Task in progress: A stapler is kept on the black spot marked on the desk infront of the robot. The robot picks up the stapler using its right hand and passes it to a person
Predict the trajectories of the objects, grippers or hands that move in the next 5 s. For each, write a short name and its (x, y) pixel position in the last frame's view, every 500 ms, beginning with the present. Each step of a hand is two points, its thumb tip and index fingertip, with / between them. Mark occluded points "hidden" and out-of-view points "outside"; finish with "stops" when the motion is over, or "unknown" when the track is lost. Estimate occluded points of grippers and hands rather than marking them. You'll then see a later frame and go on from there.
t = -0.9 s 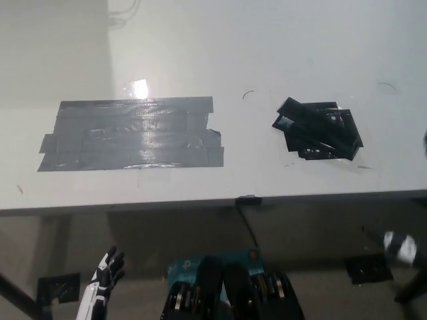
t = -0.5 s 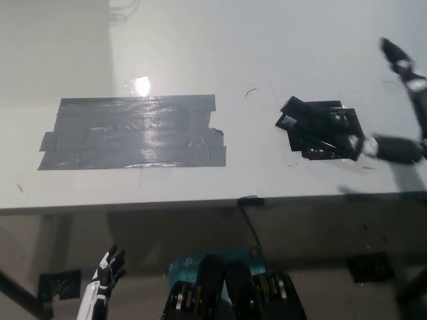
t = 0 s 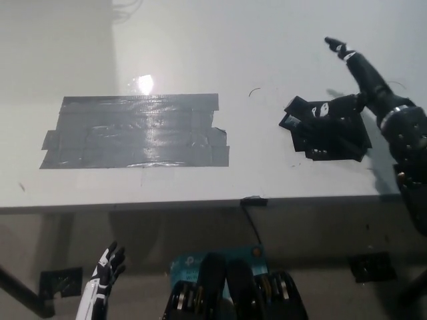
black stapler: (321, 129) (321, 129) (321, 129) (321, 129) (321, 129) (322, 130) (327, 134) (333, 136) (342, 142) (311, 85) (290, 55)
left robot hand: (115, 242)/(123, 248) (115, 241)/(123, 247) (115, 241)/(123, 247) (115, 241)/(123, 247) (115, 239)/(123, 245) (115, 236)/(123, 242) (114, 234)/(123, 239) (114, 232)/(123, 237) (115, 230)/(123, 236) (115, 227)/(124, 232) (115, 227)/(123, 231)
right robot hand: (304, 113)/(326, 39) (297, 133)/(313, 68) (299, 137)/(313, 75) (295, 136)/(307, 76) (295, 144)/(303, 89) (300, 138)/(304, 91) (302, 134)/(309, 97) (307, 128)/(319, 99) (322, 119)/(332, 103) (314, 61)/(327, 42) (300, 28)/(316, 9)

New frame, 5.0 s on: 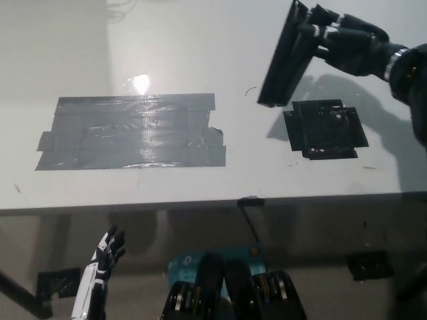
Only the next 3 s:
black stapler: (290, 55) (257, 45) (235, 33) (205, 15) hidden hidden hidden
left robot hand: (115, 227)/(123, 231) (117, 226)/(125, 231) (118, 225)/(126, 231) (120, 225)/(128, 231) (121, 225)/(129, 231) (121, 223)/(129, 229) (124, 215)/(132, 221)
right robot hand: (300, 28)/(316, 9) (269, 17)/(287, 3) (251, 6)/(267, 0) (244, 36)/(263, 9) (262, 79)/(284, 25) (327, 137)/(350, 75) (326, 235)/(347, 163)
human hand: outside (274, 69)/(264, 109) (255, 61)/(235, 79) outside outside outside outside

